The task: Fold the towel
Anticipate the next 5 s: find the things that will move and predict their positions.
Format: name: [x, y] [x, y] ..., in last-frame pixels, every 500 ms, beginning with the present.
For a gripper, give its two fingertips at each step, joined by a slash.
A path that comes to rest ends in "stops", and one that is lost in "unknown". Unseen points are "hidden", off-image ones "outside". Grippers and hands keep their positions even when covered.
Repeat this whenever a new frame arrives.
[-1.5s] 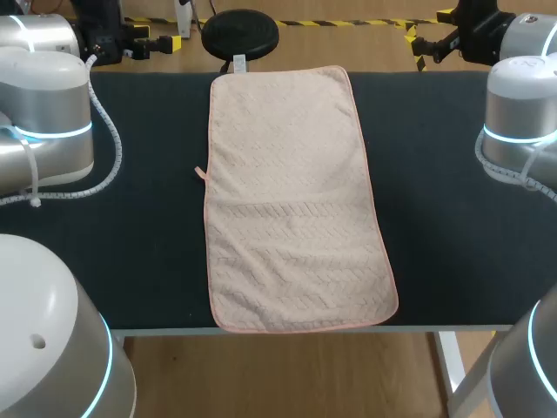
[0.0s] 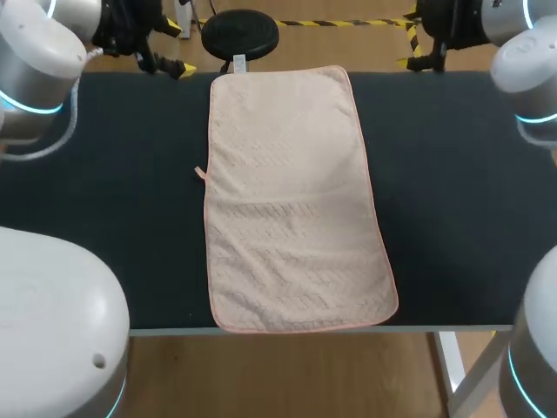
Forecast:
left gripper: [196, 69]/[182, 30] [208, 94]/[200, 59] [220, 119]/[218, 87] [232, 145]/[237, 115] [232, 153]/[236, 123] [231, 161]/[235, 132] [230, 168]/[233, 139] [227, 172]/[231, 144] [224, 175]/[228, 148] [224, 174]/[228, 151] [226, 168]/[227, 157]
right gripper: [398, 62]/[404, 16] [385, 86]/[387, 45] [373, 109]/[371, 74] [360, 133]/[354, 103] [358, 139]/[352, 109] [356, 145]/[349, 115] [354, 152]/[347, 123] [352, 162]/[346, 133] [352, 166]/[347, 139] [352, 166]/[348, 143] [351, 162]/[349, 150]

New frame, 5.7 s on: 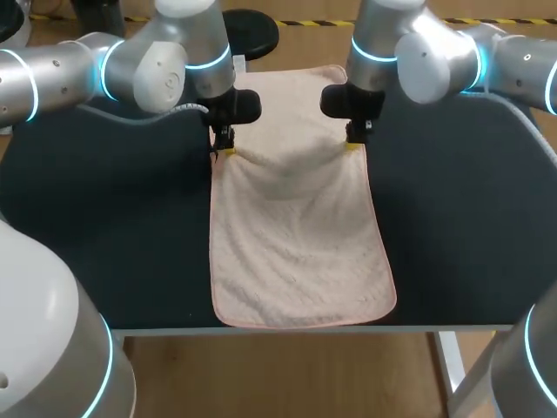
pink towel: [295, 202] [293, 190] [289, 145] [285, 92] [283, 57] [282, 42] [284, 70] [289, 114] [291, 140] [291, 149] [290, 147]
left gripper: [230, 153]/[230, 151] [227, 129]/[228, 125] [222, 71]/[224, 68] [218, 5]/[219, 2] outside outside [223, 28]/[225, 26] [223, 88]/[225, 85] [225, 122]/[226, 118] [229, 127]/[229, 124] [228, 122]/[229, 119]
right gripper: [352, 148]/[351, 145] [352, 118]/[351, 114] [357, 63]/[356, 60] [363, 3]/[362, 0] outside outside outside [368, 63]/[367, 60] [363, 100]/[362, 97] [354, 118]/[353, 114] [350, 114]/[349, 111]

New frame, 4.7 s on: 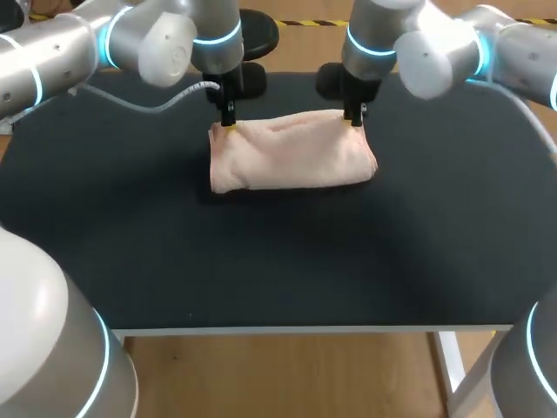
left gripper: [231, 130]/[231, 126] [226, 118]/[227, 114] [227, 118]/[229, 105] [208, 126]/[210, 104] [189, 135]/[191, 102] [178, 154]/[184, 119] stops
right gripper: [350, 125]/[349, 121] [350, 107]/[349, 104] [345, 107]/[343, 95] [348, 118]/[344, 98] [351, 128]/[345, 100] [355, 130]/[349, 102] [355, 129]/[350, 101] [355, 123]/[352, 95] [361, 114]/[373, 82] [369, 116]/[387, 99] [362, 121]/[381, 125]

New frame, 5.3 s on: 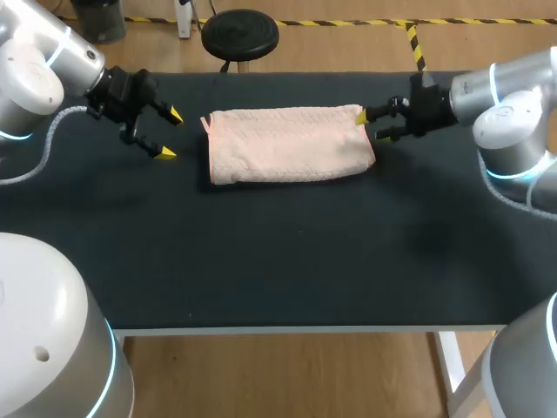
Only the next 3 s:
pink towel: [289, 145] [289, 145] [289, 145] [289, 145] [289, 145] [284, 144] [274, 142]
right gripper: [356, 123]/[375, 140] [350, 123]/[371, 147] [345, 121]/[367, 145] [337, 120]/[360, 143] [334, 122]/[353, 139] [324, 120]/[332, 127] [298, 108]/[303, 112]

